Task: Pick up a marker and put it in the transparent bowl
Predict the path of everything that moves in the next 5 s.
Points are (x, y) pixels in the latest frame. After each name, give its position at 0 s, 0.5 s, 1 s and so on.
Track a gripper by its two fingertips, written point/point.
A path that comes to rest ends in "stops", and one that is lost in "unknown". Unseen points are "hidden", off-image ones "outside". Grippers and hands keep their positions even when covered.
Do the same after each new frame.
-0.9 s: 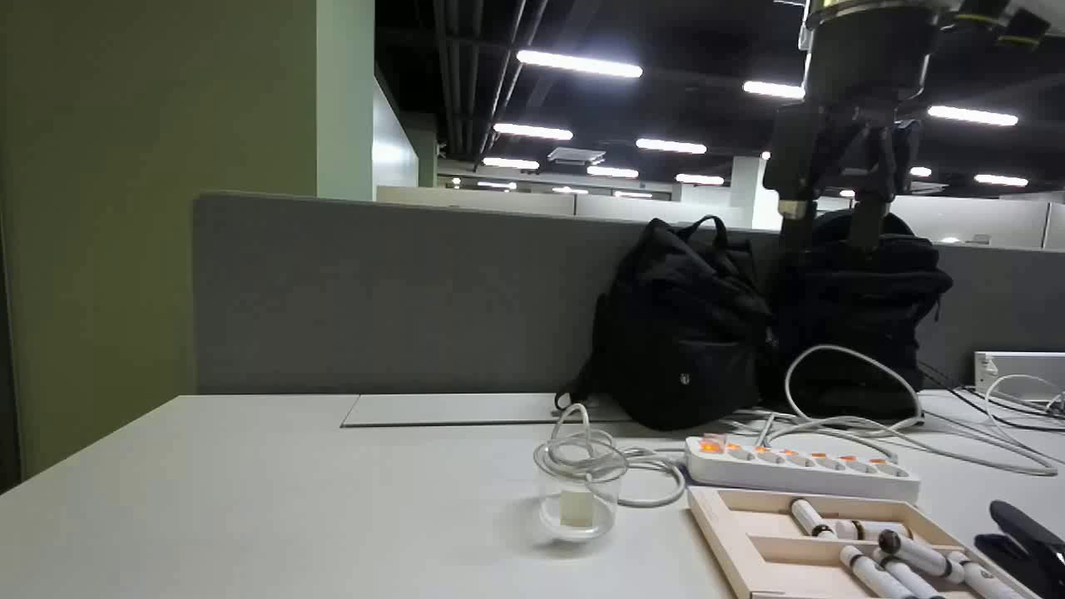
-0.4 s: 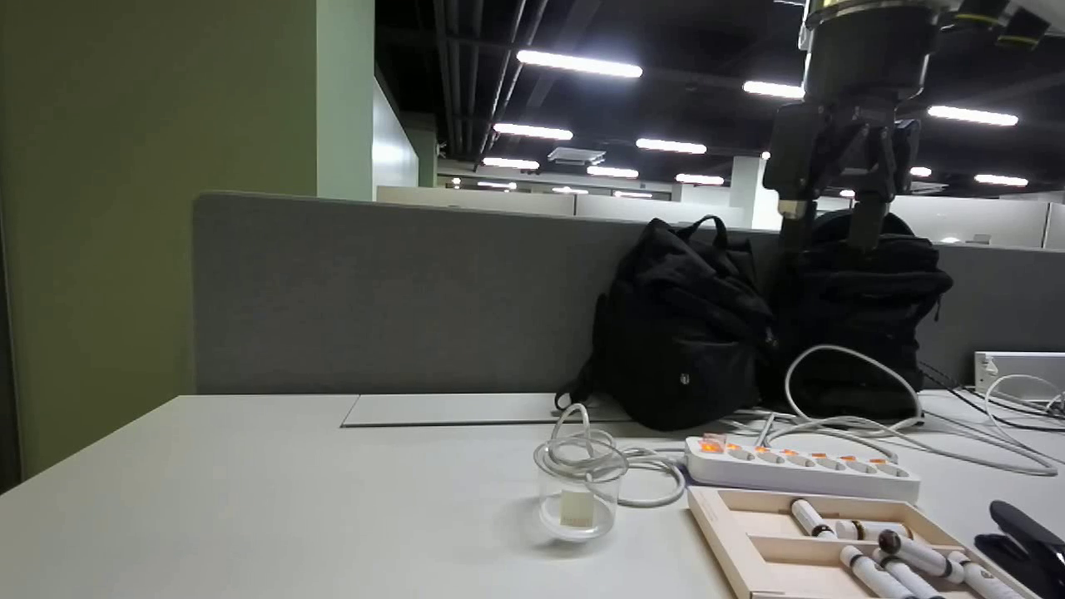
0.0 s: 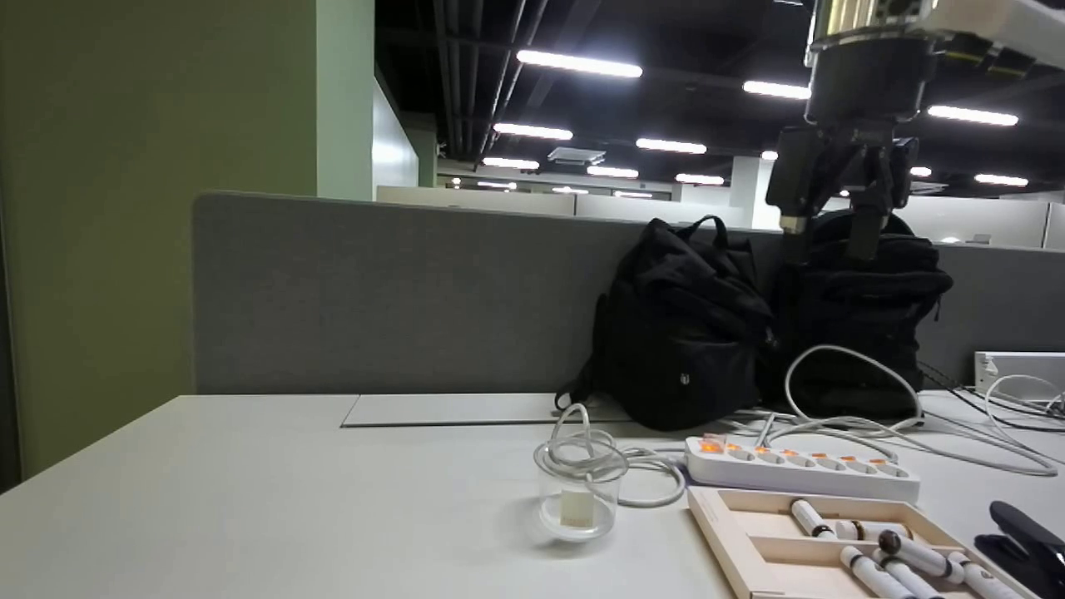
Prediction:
white marker with dark bands: (922, 556) (922, 556) (922, 556) (922, 556) (922, 556) (922, 556) (916, 553) (907, 549) (890, 534) (826, 469) (714, 397)
white marker: (877, 577) (877, 577) (877, 577) (877, 577) (877, 577) (877, 577) (873, 574) (867, 569) (859, 564) stops
white marker: (909, 577) (909, 577) (909, 577) (909, 577) (909, 577) (909, 577) (904, 575) (897, 572) (887, 565) stops
white marker: (985, 581) (985, 581) (985, 581) (985, 581) (985, 581) (985, 581) (978, 577) (967, 572) (952, 569) (937, 567) (934, 567)
gripper: (854, 254)/(795, 259) (893, 325)/(874, 332) (893, 328)/(881, 334) (960, 379)/(989, 405) (947, 423)/(998, 456) (928, 484)/(980, 524) (912, 506)/(960, 548) (893, 521)/(916, 547) (884, 529)/(892, 542) (832, 449)/(832, 456) (705, 370)/(699, 375)

